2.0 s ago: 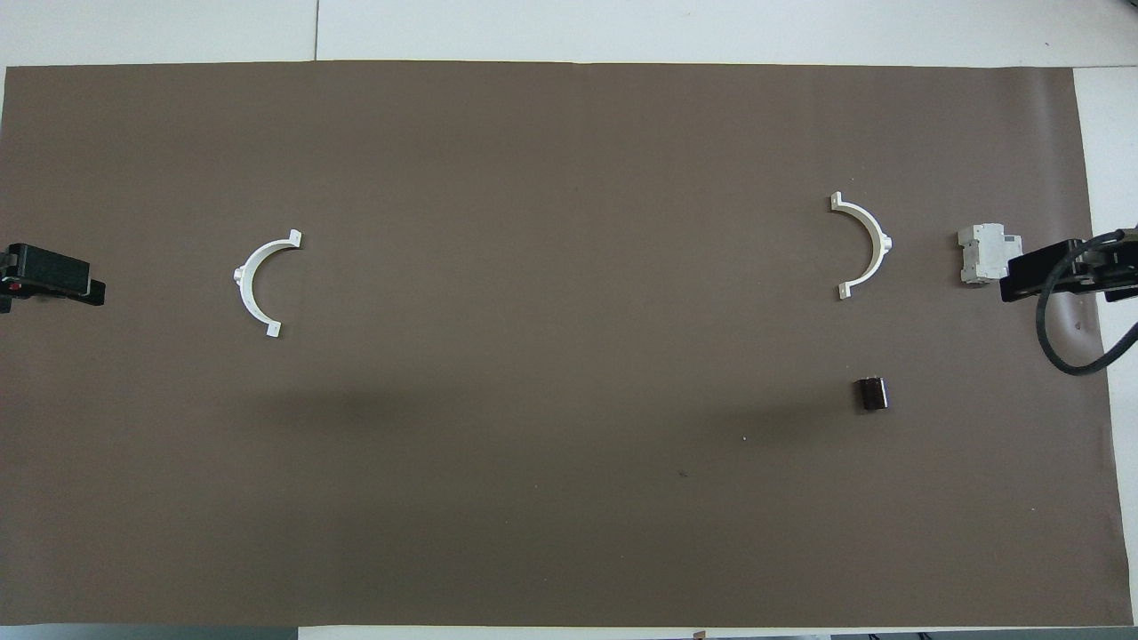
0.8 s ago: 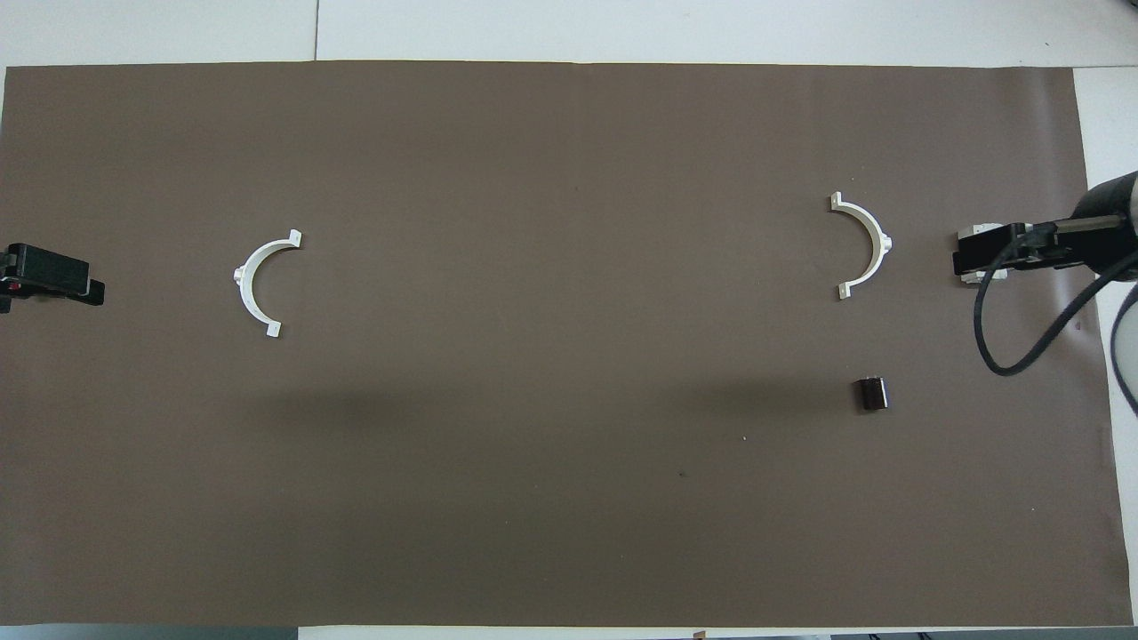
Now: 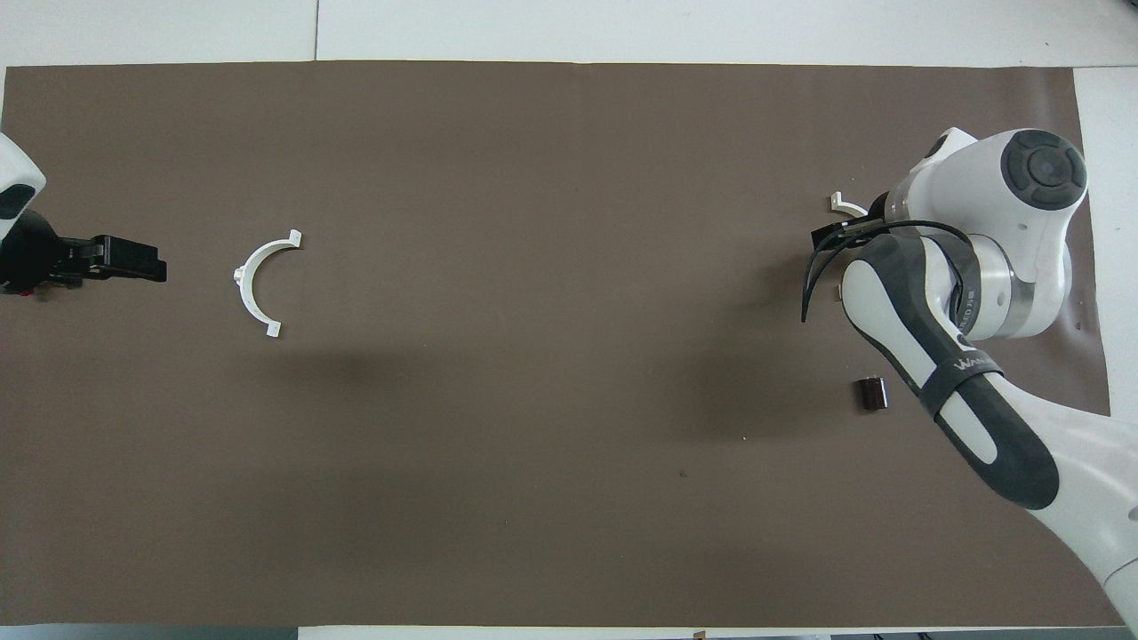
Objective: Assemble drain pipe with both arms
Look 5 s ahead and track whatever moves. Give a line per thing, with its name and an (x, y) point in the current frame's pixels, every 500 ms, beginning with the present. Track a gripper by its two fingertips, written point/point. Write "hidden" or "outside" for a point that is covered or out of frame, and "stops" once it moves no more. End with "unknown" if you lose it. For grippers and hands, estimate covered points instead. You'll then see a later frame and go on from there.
white half-ring pipe clamp: (267, 283) (267, 283) (267, 283) (267, 282) (271, 277) (247, 277) (217, 276) (219, 274) (303, 271) (418, 269) (480, 265)
white half-ring pipe clamp: (862, 245) (862, 245) (862, 245) (837, 245) (665, 233) (586, 273) (583, 279) stops
robot's left gripper: (175, 267)/(98, 271) (241, 254)/(179, 256) (262, 271)/(205, 265) (262, 282)/(224, 277) (251, 270)/(237, 268) (224, 273)/(209, 271) (182, 271)/(166, 270) (191, 271)/(175, 270) (270, 266)/(254, 265) (401, 270)/(386, 271) (466, 264)/(452, 265)
robot's right gripper: (902, 233)/(841, 246) (898, 237)/(850, 246) (894, 238)/(858, 245) (878, 240)/(866, 243) (697, 223)/(683, 226) (613, 263)/(600, 266) (611, 270)/(591, 275) (697, 224)/(630, 231) (931, 245)/(838, 242) (1035, 293)/(935, 291) (1056, 302)/(956, 301)

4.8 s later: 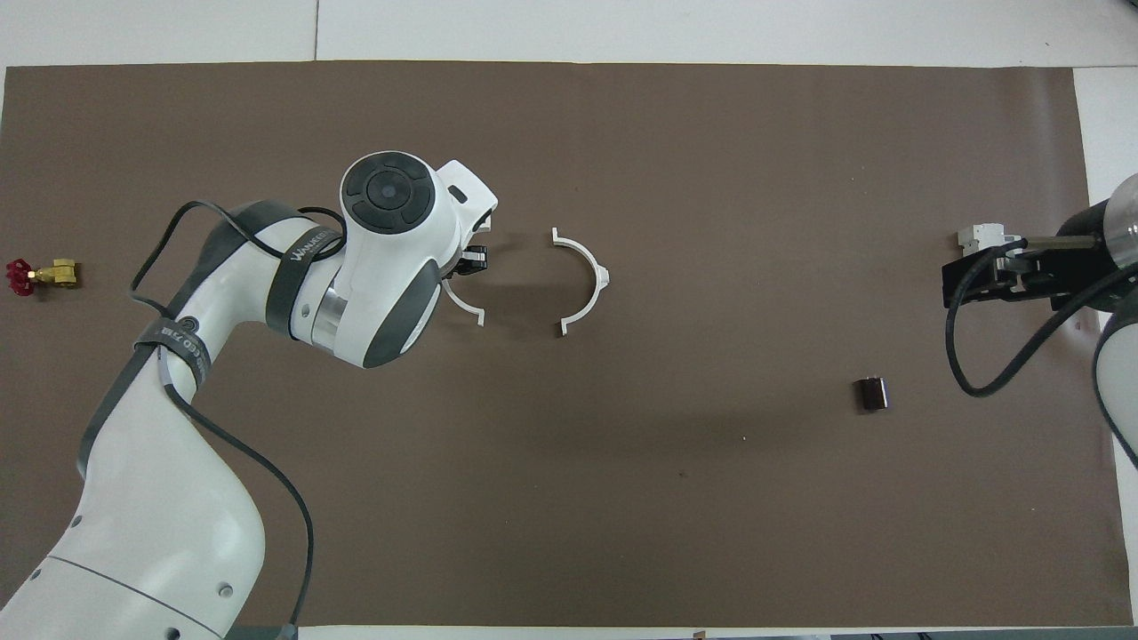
white half-ring pipe clamp: (466, 268) (499, 262) (518, 275) (526, 281) (530, 282) stops
robot's left gripper: (446, 269)/(431, 269) (479, 259)/(465, 259) (500, 273)/(486, 273) (507, 279)/(494, 280) (515, 284)/(502, 286) (519, 287)/(505, 289) (538, 281)/(480, 290) (462, 265)/(398, 279) (295, 273)/(222, 285) (140, 300)/(57, 309) (68, 276)/outside
robot's right gripper: (1047, 300)/(947, 298) (1063, 302)/(964, 300) (1100, 302)/(1000, 299) stops

